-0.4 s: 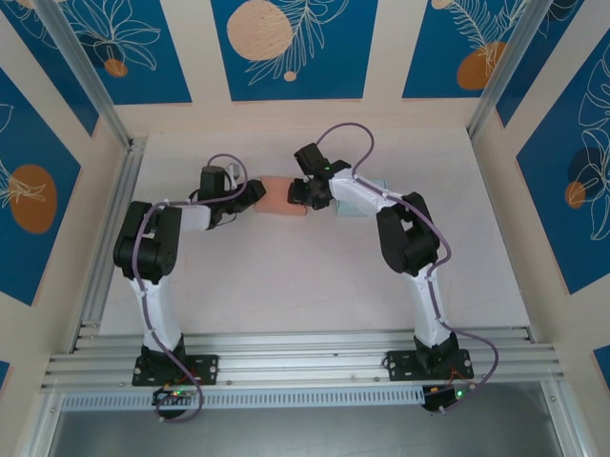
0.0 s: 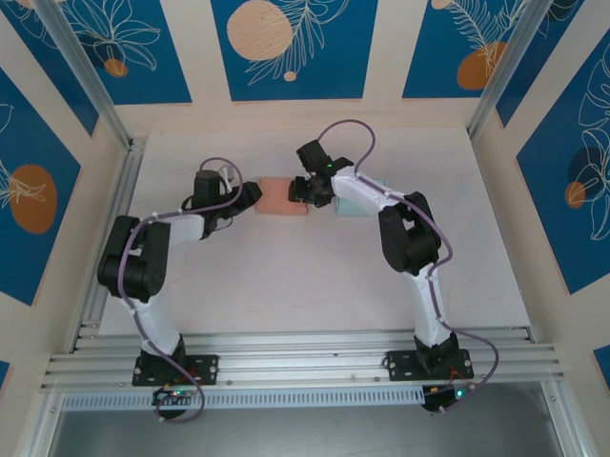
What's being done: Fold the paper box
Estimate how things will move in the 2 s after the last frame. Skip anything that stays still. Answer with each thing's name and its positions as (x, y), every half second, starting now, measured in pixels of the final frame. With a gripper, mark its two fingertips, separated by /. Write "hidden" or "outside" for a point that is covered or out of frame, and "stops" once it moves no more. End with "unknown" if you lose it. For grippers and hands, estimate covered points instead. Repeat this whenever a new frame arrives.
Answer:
robot's left gripper: (252, 198)/(262, 191) (176, 213)/(209, 207) (165, 236)/(201, 234) (185, 230)/(217, 233) (186, 215)/(218, 218)
robot's right gripper: (295, 197)/(311, 198) (343, 211)/(377, 212) (399, 226)/(434, 232) (404, 221)/(437, 227) (398, 211)/(430, 216)

